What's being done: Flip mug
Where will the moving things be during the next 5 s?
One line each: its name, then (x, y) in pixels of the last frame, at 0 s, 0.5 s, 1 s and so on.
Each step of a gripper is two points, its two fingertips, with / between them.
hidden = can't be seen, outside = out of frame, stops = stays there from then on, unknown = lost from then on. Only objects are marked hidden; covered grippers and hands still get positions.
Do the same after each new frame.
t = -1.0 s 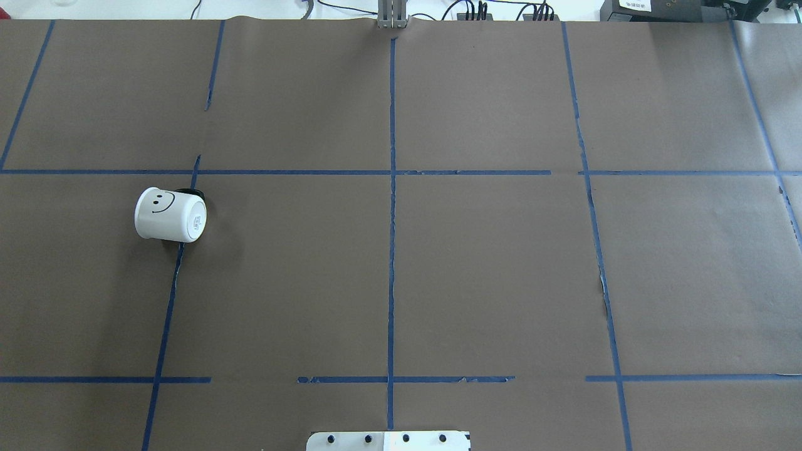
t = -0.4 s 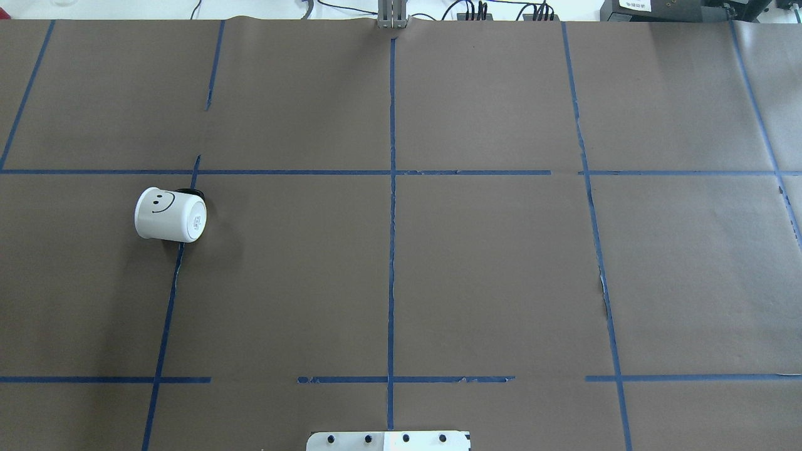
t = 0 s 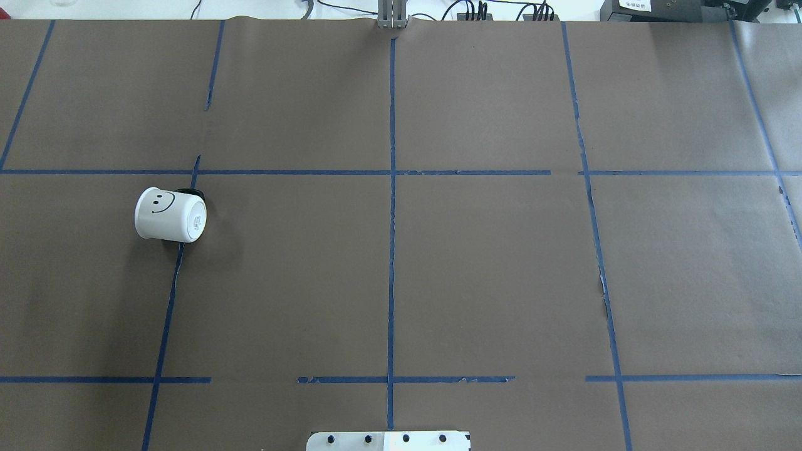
white smiley mug with black handle: (170, 214) (170, 214) (170, 214) (170, 214) (170, 214) (170, 214) (172, 215) (181, 214) (200, 202) (236, 186) (284, 176)
robot's left gripper: outside outside (34, 178)/(75, 163) (119, 156)/(146, 140) (135, 190)/(156, 179) (144, 202)/(164, 193) (160, 215)/(176, 207) (180, 210)/(188, 206) (213, 192)/(214, 192) (246, 172)/(247, 171) (302, 155)/(303, 154)

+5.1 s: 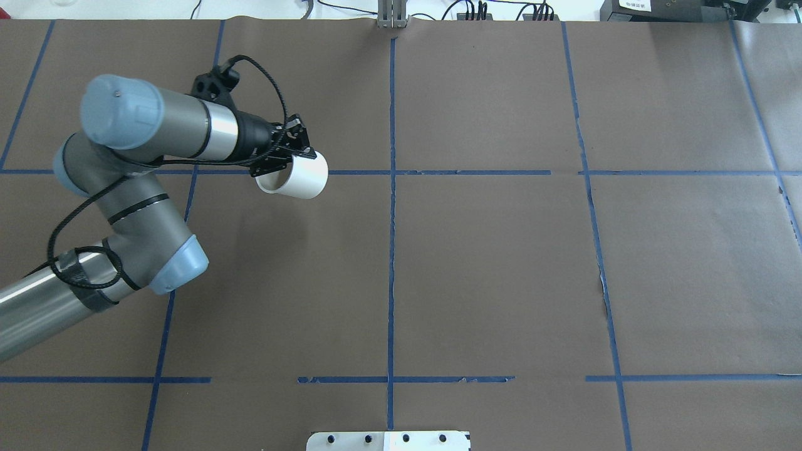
white smiley mug with black handle: (292, 174) (350, 217) (376, 251) (382, 251) stops
robot's left gripper: (314, 157)/(316, 155) (374, 204)/(376, 202) (397, 242)/(399, 241) (398, 241)/(406, 237) (359, 228)/(407, 207) (213, 160)/(268, 153) (12, 127)/(69, 138) outside outside outside outside

